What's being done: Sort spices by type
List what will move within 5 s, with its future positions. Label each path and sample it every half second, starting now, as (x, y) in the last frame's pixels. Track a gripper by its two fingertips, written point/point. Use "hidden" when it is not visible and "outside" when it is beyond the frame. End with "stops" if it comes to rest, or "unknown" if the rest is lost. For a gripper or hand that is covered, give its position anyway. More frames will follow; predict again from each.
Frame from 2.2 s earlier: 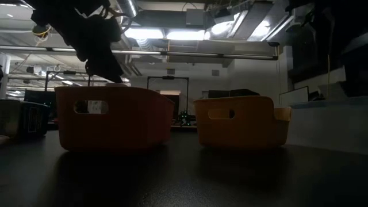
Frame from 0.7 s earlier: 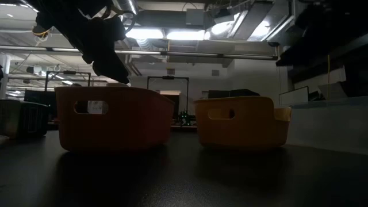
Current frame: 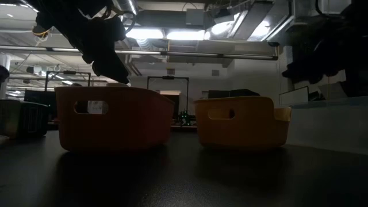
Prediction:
clear spice jar with white lid: (103, 110) (103, 110) (103, 110) (103, 110) (103, 110) (103, 110) (103, 110) (103, 110) (103, 110) (103, 110) (119, 97)
robot's left gripper: (129, 81)/(128, 76) (129, 81)/(128, 76) (129, 81)/(128, 76) (128, 82)/(127, 76) (115, 82)/(113, 75) (112, 88)/(110, 77) (115, 103)/(112, 96) (120, 111)/(120, 105) (118, 112)/(126, 105) (119, 110)/(126, 106) (120, 108)/(126, 105)
robot's right gripper: (287, 62)/(282, 69) (291, 65)/(286, 71) (293, 71)/(288, 77) stops

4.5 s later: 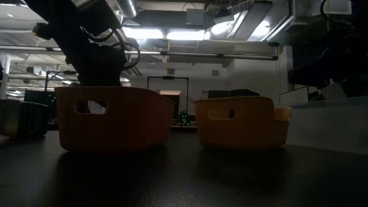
clear spice jar with white lid: (103, 110) (120, 96) (133, 69) (137, 67) (136, 90) (136, 94) (136, 97) stops
dark rectangular spice tin: (22, 119) (22, 119) (22, 119) (22, 119) (22, 119) (22, 119) (22, 119) (22, 119) (22, 119) (22, 119) (29, 117)
robot's left gripper: (119, 110)/(126, 106) (120, 107)/(126, 104) (136, 68)/(136, 59) (144, 61)/(140, 46) (141, 105)/(138, 97) (138, 109)/(138, 96) (128, 90)/(125, 71) (76, 82)/(87, 63) (34, 97)/(58, 88) (25, 106)/(50, 102) (21, 116)/(44, 117)

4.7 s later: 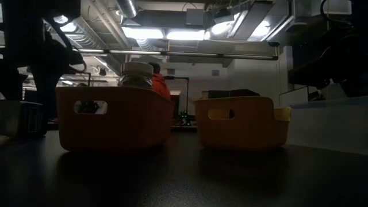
dark rectangular spice tin: (22, 119) (33, 115) (44, 112) (70, 95) (119, 60) (150, 46) (170, 48) (181, 52) (178, 59) stops
robot's left gripper: (24, 110)/(49, 108) (23, 118)/(42, 119) (49, 116)/(56, 116) (82, 93)/(88, 91) (126, 58)/(130, 54) (154, 42)/(157, 37) (179, 37)/(181, 32) (183, 44)/(185, 39) (180, 53)/(182, 49) stops
robot's right gripper: (293, 72)/(288, 78) (293, 72)/(288, 78) (293, 72)/(288, 78) (293, 72)/(288, 78) (293, 72)/(288, 78) (291, 66)/(286, 73) (289, 25)/(279, 38) (249, 26)/(244, 37) (206, 32)/(201, 42) (202, 31)/(195, 43) (189, 38)/(184, 46)

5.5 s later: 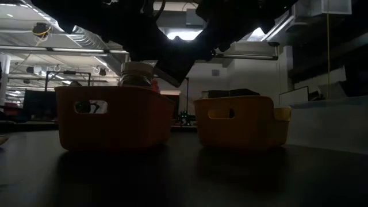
dark rectangular spice tin: (176, 62) (181, 63) (187, 65) (201, 66) (223, 67) (235, 69) (237, 73) (238, 85) (236, 92) (235, 108) (235, 111)
dark rectangular spice tin: (244, 114) (244, 114) (244, 114) (244, 114) (247, 114) (253, 113) (258, 114) stops
robot's left gripper: (179, 55)/(180, 52) (179, 56)/(180, 52) (178, 57)/(181, 50) (176, 57)/(179, 49) (175, 59)/(178, 52) (175, 59)/(178, 52) (175, 59)/(178, 52) (175, 59)/(178, 52) (174, 61)/(177, 55) (174, 61)/(177, 55) (173, 55)/(176, 47)
robot's right gripper: (187, 43)/(182, 51) (187, 43)/(183, 49) (189, 45)/(185, 50) (214, 47)/(206, 53) (232, 41)/(219, 47) (252, 48)/(236, 55) (253, 52)/(235, 56) (249, 67)/(231, 73) (245, 74)/(227, 78) (248, 73)/(224, 78) (229, 62)/(211, 66)

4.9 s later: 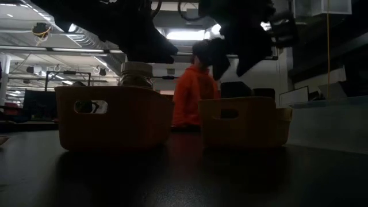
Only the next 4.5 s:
robot's left gripper: (174, 59)/(177, 53) (147, 25)/(146, 14) (113, 27)/(110, 18) (109, 58)/(106, 52) (100, 58)/(95, 52) (98, 55)/(91, 49) stops
robot's right gripper: (237, 69)/(216, 73) (233, 15)/(217, 24) (260, 8)/(247, 18) (268, 27)/(262, 33) (291, 23)/(288, 30) (287, 50)/(284, 56) (279, 62)/(279, 66) (279, 65)/(279, 69) stops

